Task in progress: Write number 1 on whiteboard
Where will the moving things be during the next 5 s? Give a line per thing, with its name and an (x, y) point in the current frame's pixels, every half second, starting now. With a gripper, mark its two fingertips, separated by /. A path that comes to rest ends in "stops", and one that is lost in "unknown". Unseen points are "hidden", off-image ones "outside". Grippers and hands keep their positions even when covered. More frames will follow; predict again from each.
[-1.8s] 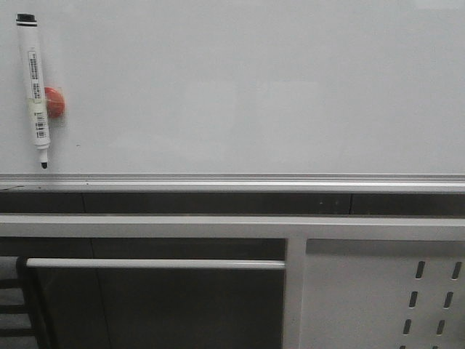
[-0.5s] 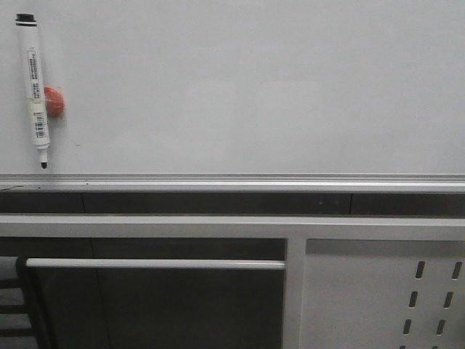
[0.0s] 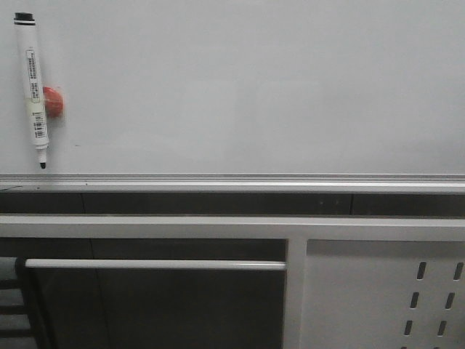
white marker with red magnet: (37, 91) (37, 91) (37, 91) (37, 91) (37, 91) (37, 91) (37, 91) (37, 91) (36, 89) (48, 95) (102, 105)
left gripper: outside outside outside (39, 89)/(2, 56) (42, 105)/(8, 71) (48, 121)/(16, 86) (61, 127)/(31, 95) (73, 124)/(46, 99) (73, 124)/(41, 102) (78, 140)/(43, 121) (114, 170)/(88, 149)

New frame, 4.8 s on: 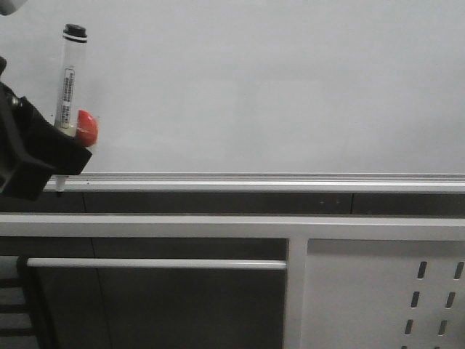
white marker with red magnet: (70, 110) (150, 98) (231, 86) (260, 158) (188, 145) (145, 103) (136, 96) (135, 99) (130, 120) (122, 138) (120, 145)
left gripper: (85, 163)/(58, 145) (158, 181)/(132, 153) (232, 198)/(206, 161) (220, 265)/(212, 211) (156, 240)/(153, 194) (128, 204)/(115, 150) (123, 191)/(108, 142) (125, 185)/(108, 142) (114, 199)/(103, 148) (106, 192)/(102, 134) (92, 120)/(114, 47)
right gripper: outside outside outside outside outside (186, 1)/(256, 20) (140, 32)/(221, 42) (84, 69)/(177, 70) (119, 75)/(164, 77) (126, 90)/(166, 88) (129, 91)/(168, 90)

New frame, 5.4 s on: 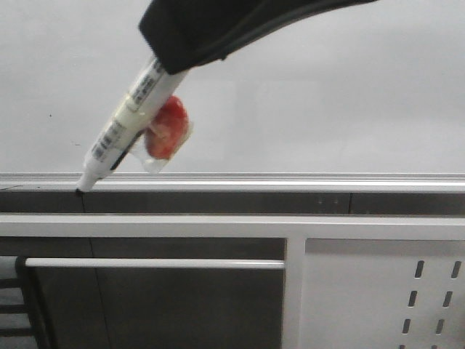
white marker with red magnet: (142, 104) (175, 70) (208, 36) (241, 1) (241, 9) (241, 16) (253, 35) (264, 48) (272, 40) (273, 44) (272, 71)
right gripper: (155, 50)/(185, 51) outside outside outside outside (270, 6)/(273, 0) (273, 24)/(282, 12) (276, 37)/(290, 21) (283, 28)/(297, 18) (284, 33)/(298, 20) (280, 62)/(296, 47)

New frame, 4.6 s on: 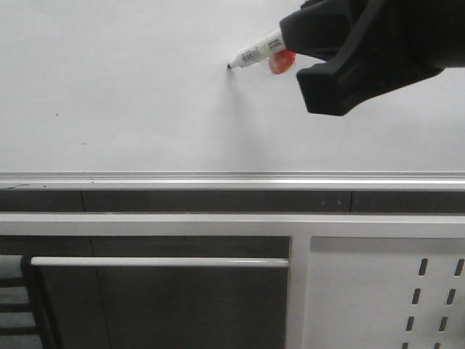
white marker with red magnet: (273, 46) (272, 78) (271, 110) (270, 142) (221, 112) (172, 83) (85, 31) hidden hidden hidden hidden
right gripper: (283, 35)/(299, 20) (279, 69)/(295, 53) (275, 103)/(291, 86) (271, 137)/(287, 119) (234, 91)/(252, 81) (196, 45)/(216, 42) outside outside outside outside outside

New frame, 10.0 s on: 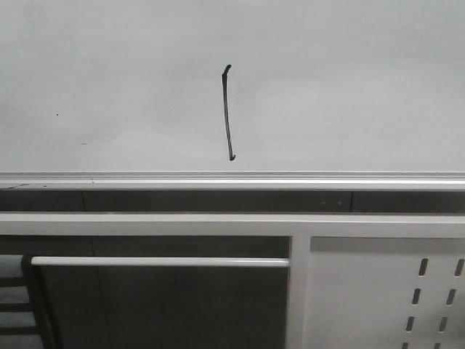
white marker with red magnet: hidden hidden (112, 18) (129, 31) (134, 11) (143, 9) (129, 9) (86, 13) (61, 18) (117, 15) (145, 42)
left gripper: outside outside (110, 70)/(89, 54) (123, 87)/(105, 70) (129, 63)/(112, 46) (138, 62)/(121, 45) (134, 36)/(115, 25) (105, 1)/(84, 0) (76, 0)/(53, 0) (128, 70)/(105, 62) (155, 93)/(135, 84)

